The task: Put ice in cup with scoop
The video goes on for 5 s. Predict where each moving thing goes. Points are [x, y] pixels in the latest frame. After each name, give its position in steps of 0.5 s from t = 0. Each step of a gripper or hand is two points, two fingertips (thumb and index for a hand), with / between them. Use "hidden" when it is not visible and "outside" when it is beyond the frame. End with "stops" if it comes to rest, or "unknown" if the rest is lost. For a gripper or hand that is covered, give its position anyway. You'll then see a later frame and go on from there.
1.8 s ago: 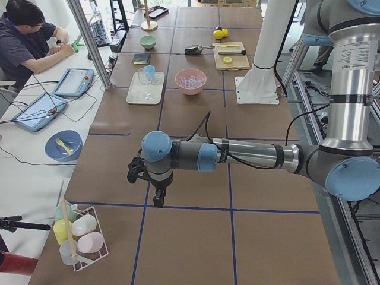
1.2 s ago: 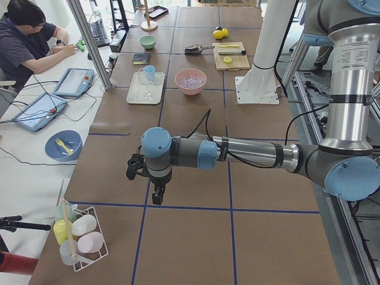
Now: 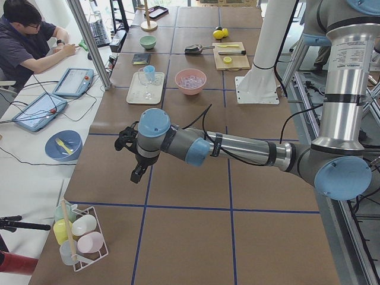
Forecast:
hand (nearer the camera) on the right: [74, 45]/[78, 46] [69, 44]/[74, 46] [65, 43]/[69, 46] [65, 43]/[69, 44] [65, 42]/[69, 43] [64, 42]/[68, 42] stops
hand (with wristwatch) on the left: [58, 48]/[54, 51] [58, 47]/[55, 51] [59, 47]/[56, 50] [57, 47]/[54, 50] [56, 46]/[53, 50] [60, 43]/[60, 47] [63, 40]/[67, 43] stops
robot's left gripper: [138, 180]/[150, 161] [136, 163]/[150, 148] [135, 144]/[152, 134] [152, 118]/[168, 114] [171, 105]/[186, 103] [181, 101]/[195, 99] [183, 99]/[196, 99] [183, 99]/[196, 99] [183, 94]/[197, 94] stops
robot's right gripper: [199, 1]/outside [199, 1]/outside [198, 1]/outside [197, 1]/outside [196, 4]/outside [196, 6]/[192, 2] [196, 9]/[193, 5] [194, 20]/[193, 15] [197, 28]/[196, 23] [201, 34]/[200, 30] [207, 48]/[207, 41]

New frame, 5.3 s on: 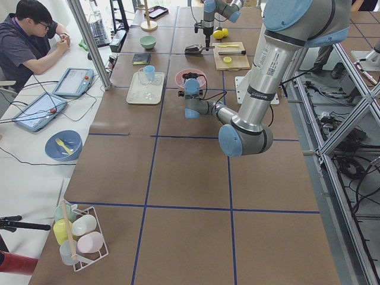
metal scoop: [196, 49] [196, 49] [196, 49] [196, 49] [195, 50] [195, 51] [195, 53] [198, 55] [200, 57] [201, 59] [199, 62]

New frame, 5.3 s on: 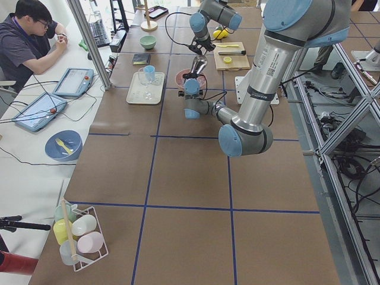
metal scoop: [199, 63] [197, 66] [196, 69] [194, 72] [193, 75] [192, 74] [188, 70] [180, 63] [172, 55] [166, 51] [161, 50]
robot's right gripper: [211, 50]/[209, 49] [210, 52]/[207, 51] [208, 56]/[206, 55] [206, 61]/[204, 59] [205, 66]/[203, 64] [204, 69]/[202, 68] [206, 63]/[204, 61] [203, 55]/[200, 53] [191, 49]/[189, 47] [179, 47]/[178, 45] [172, 41]/[170, 40]

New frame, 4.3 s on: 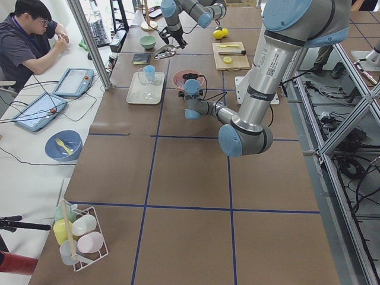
metal scoop: [167, 51] [163, 50] [158, 49] [156, 48] [157, 46] [157, 46] [157, 46] [158, 44] [162, 40] [176, 36] [188, 32]
robot's right gripper: [184, 48]/[182, 46] [175, 44]/[173, 42] [171, 40]/[169, 38] [171, 35]/[168, 34] [171, 32]/[169, 31] [171, 32]/[169, 30] [171, 32]/[169, 30] [172, 32]/[170, 31] [178, 31]/[177, 29] [195, 28]/[194, 26] [204, 33]/[204, 32]

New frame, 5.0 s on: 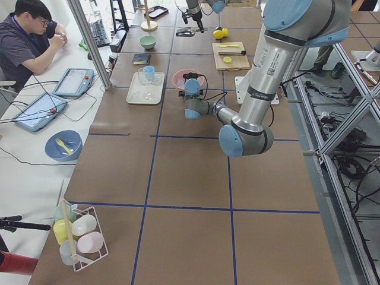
metal scoop: [188, 31] [192, 39] [195, 44] [194, 45] [193, 46] stops
hand (nearer the camera) on the right: [58, 36]/[62, 36] [57, 35]/[61, 36] [57, 35]/[61, 36] [59, 37]/[63, 37] [61, 38]/[65, 39] [63, 40]/[67, 40] stops
robot's left gripper: [184, 95]/[197, 94] [184, 94]/[197, 93] [184, 94]/[198, 93] [184, 94]/[198, 93] [184, 94]/[198, 94] [184, 94]/[198, 93] [184, 94]/[198, 93] [184, 94]/[198, 93] [184, 93]/[197, 92] [182, 93]/[196, 92] [172, 99]/[185, 97]
robot's right gripper: [204, 33]/[204, 31] [208, 42]/[208, 40] [210, 47]/[210, 46] [209, 49]/[208, 47] [208, 49]/[208, 47] [208, 49]/[208, 47] [207, 50]/[207, 44] [200, 42]/[200, 35] [193, 28]/[192, 22] [192, 9]/[189, 3] [199, 0]/outside

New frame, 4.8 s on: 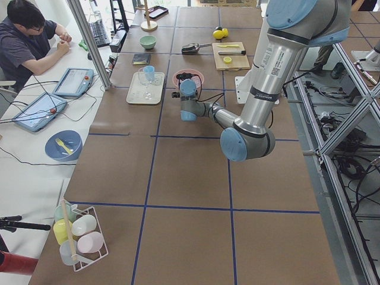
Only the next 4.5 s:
hand (with wristwatch) on the left: [64, 39]/[68, 42] [64, 39]/[69, 43] [65, 39]/[69, 44] [66, 40]/[70, 44] [66, 39]/[70, 44] [66, 39]/[71, 44] [66, 39]/[70, 43] [44, 29]/[45, 28] [20, 18]/[16, 13] [25, 23]/[21, 18]
robot's left gripper: [177, 96]/[190, 95] [157, 110]/[171, 107] [134, 133]/[149, 126] [120, 159]/[133, 144] [129, 184]/[140, 166] [157, 209]/[164, 189] [159, 207]/[165, 187] stops

